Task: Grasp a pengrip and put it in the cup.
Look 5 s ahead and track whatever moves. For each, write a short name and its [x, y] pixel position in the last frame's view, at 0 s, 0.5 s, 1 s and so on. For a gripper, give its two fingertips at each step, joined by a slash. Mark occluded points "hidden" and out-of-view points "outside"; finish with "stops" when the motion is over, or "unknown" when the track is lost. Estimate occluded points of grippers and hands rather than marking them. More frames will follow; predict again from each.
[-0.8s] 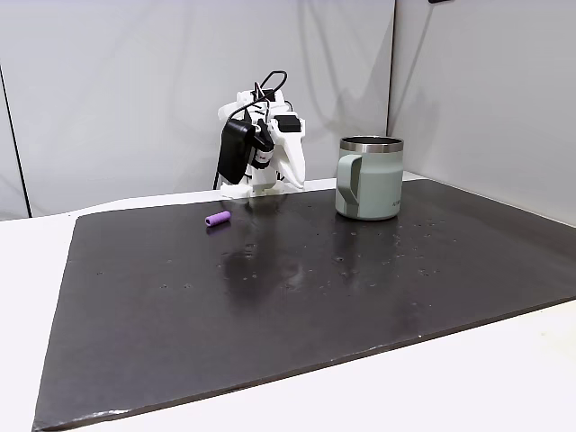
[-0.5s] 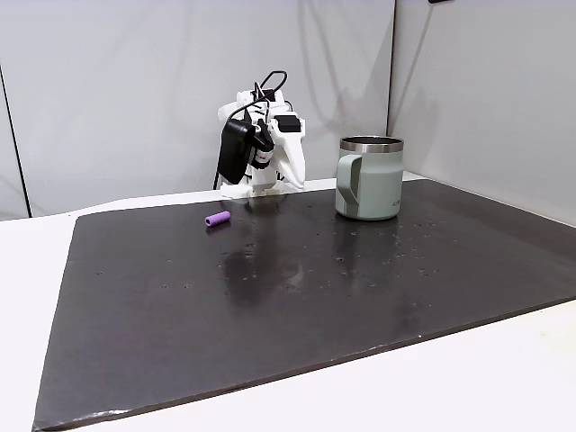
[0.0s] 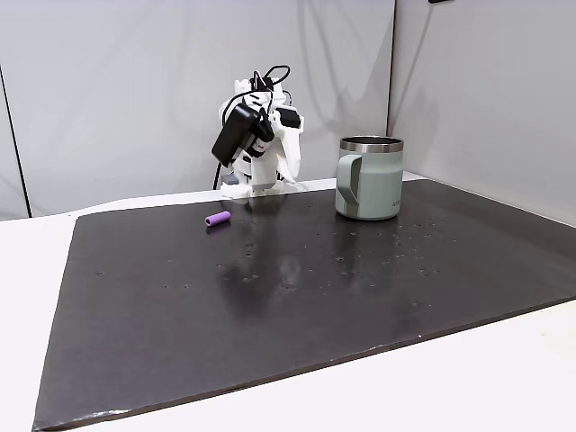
purple pen grip: [218, 219] [218, 219] [218, 219] [218, 219] [218, 219] [207, 217] [224, 199] [285, 156] [346, 122] hidden hidden
white robot gripper: [292, 183]/[296, 179] [268, 171]/[272, 167] [245, 196]/[251, 195] [220, 204]/[237, 207] [212, 214]/[231, 219] [203, 216]/[217, 219] [222, 199]/[232, 202] [283, 155]/[292, 159] [345, 122]/[353, 125] [369, 116]/[386, 115] [374, 121]/[406, 112]

